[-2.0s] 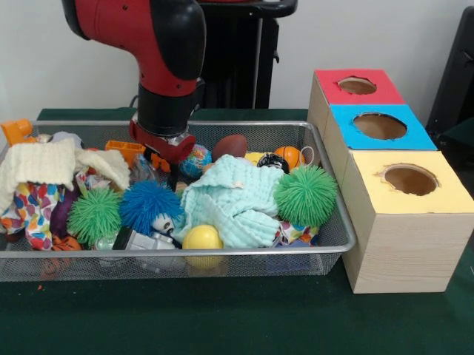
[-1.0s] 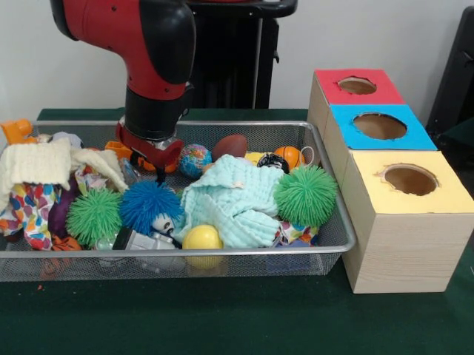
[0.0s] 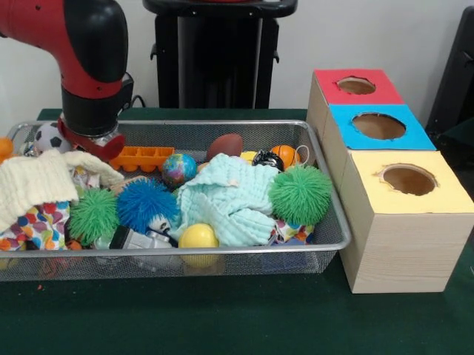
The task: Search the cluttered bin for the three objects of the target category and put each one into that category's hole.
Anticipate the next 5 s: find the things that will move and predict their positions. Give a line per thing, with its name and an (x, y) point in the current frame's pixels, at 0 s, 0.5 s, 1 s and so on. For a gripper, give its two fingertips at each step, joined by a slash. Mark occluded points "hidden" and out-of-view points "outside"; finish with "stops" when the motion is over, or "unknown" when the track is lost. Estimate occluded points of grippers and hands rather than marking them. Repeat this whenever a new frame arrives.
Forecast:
clear plastic wrapper: (74, 163) (66, 158) (61, 150) (58, 142) (94, 149) (145, 165) (150, 167) stops
globe ball: (179, 170) (168, 178) (167, 178) (167, 178) (171, 178) (177, 176) stops
small soccer ball: (53, 140) (50, 138) (57, 135) (63, 131) stops
orange toy locomotive: (2, 150) (2, 152) (1, 152) (17, 146) stops
gripper: (97, 186)/(79, 174) (89, 183)/(71, 172) (88, 179)/(69, 168) (72, 147)/(53, 136) (61, 104)/(42, 93) (48, 73)/(29, 62) (54, 75)/(35, 64) (109, 102)/(87, 92) (154, 129)/(131, 119) (145, 158)/(124, 147) (135, 168)/(114, 157)

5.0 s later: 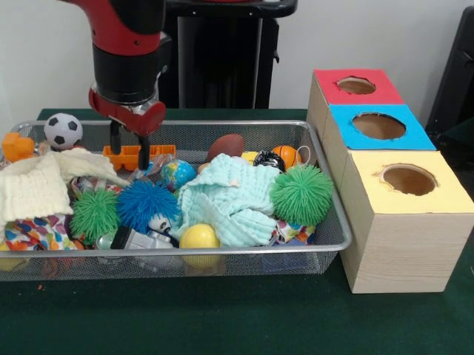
clear plastic wrapper: (150, 167) (150, 167) (150, 167) (150, 167) (150, 167) (150, 167) (150, 167) (143, 167) (138, 167) stops
gripper: (135, 166)/(115, 155) (135, 171)/(115, 160) (129, 159)/(108, 148) (117, 150)/(97, 139) (134, 157)/(113, 146) (179, 170)/(156, 161) (187, 187)/(165, 177) (164, 184)/(145, 173) (143, 170)/(124, 157) (141, 156)/(121, 144) (142, 169)/(123, 157)

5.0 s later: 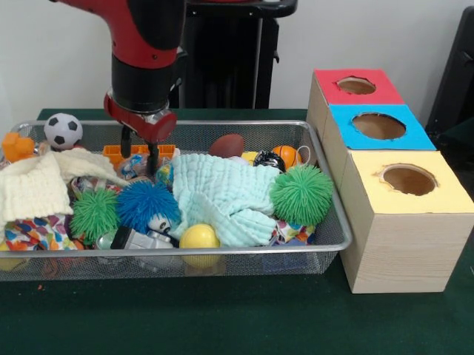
clear plastic wrapper: (138, 166) (138, 166) (140, 169) (143, 171) (143, 171) (145, 174) (146, 174) (149, 174) (153, 173) (145, 174) (130, 174)
orange toy train car: (139, 157) (140, 152) (143, 148) (147, 146) (146, 146) (145, 150) (144, 151) (143, 152) (129, 153) (125, 151) (122, 149)
globe ball: (173, 177) (174, 177) (175, 177) (175, 177) (175, 177) (177, 176) (178, 176) (184, 173) (190, 168) stops
gripper: (143, 171)/(124, 159) (144, 175)/(126, 163) (141, 176)/(132, 170) (141, 175)/(141, 175) (141, 174)/(141, 174) (148, 179)/(132, 168) (149, 180)/(131, 168) (163, 187)/(145, 176) (174, 191)/(156, 179) (164, 194)/(145, 182) (145, 196)/(127, 183)

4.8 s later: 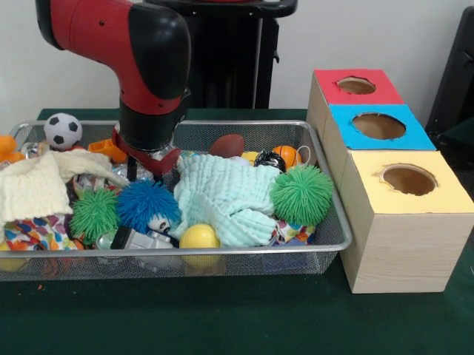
clear plastic wrapper: (133, 175) (123, 173) (120, 173) (123, 171) (135, 173) stops
gripper: (148, 196)/(130, 183) (130, 187)/(124, 181) (123, 184)/(123, 184) (128, 179)/(128, 179) (141, 133)/(141, 133) (143, 94)/(143, 94) (134, 99)/(134, 99) (113, 158)/(103, 149) (128, 176)/(112, 164) (140, 180)/(123, 168) (149, 186)/(132, 174)

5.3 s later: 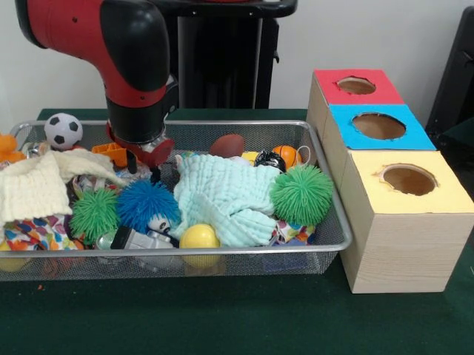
clear plastic wrapper: (134, 175) (134, 175) (134, 174) (134, 174) (133, 172) (135, 167) (136, 161) (139, 175) (140, 178) (141, 177) (148, 177)
orange toy train car: (128, 152) (128, 152) (125, 150) (124, 149) (124, 149) (127, 147) (136, 148) (141, 157) stops
gripper: (148, 187)/(131, 175) (149, 187)/(132, 175) (142, 181)/(136, 177) (142, 180)/(136, 176) (141, 178)/(135, 174) (140, 172)/(135, 168) (139, 137)/(138, 136) (145, 104)/(145, 104) (145, 104)/(145, 104) (110, 184)/(100, 176) (83, 217)/(64, 205)

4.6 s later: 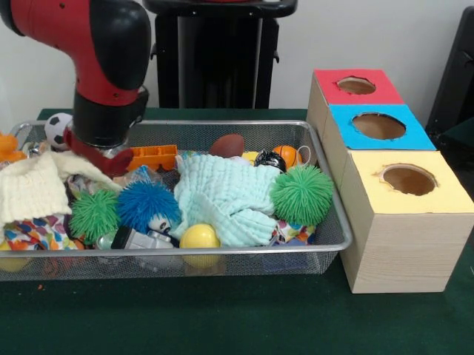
clear plastic wrapper: (141, 177) (150, 178) (158, 178) (160, 178) (163, 178) (163, 178) (162, 177) (154, 178) (127, 177) (113, 168) (98, 160)
globe ball: (190, 167) (193, 166) (195, 166) (195, 166) (195, 166) (195, 165) (191, 166) (186, 170) (181, 172) stops
gripper: (92, 207)/(74, 193) (85, 218)/(66, 206) (112, 199)/(94, 187) (142, 197)/(123, 186) (158, 208)/(139, 197) (172, 197)/(153, 186) (200, 171)/(180, 159) (190, 178)/(171, 166) (158, 196)/(138, 183) (134, 188)/(116, 173) (115, 181)/(98, 165)

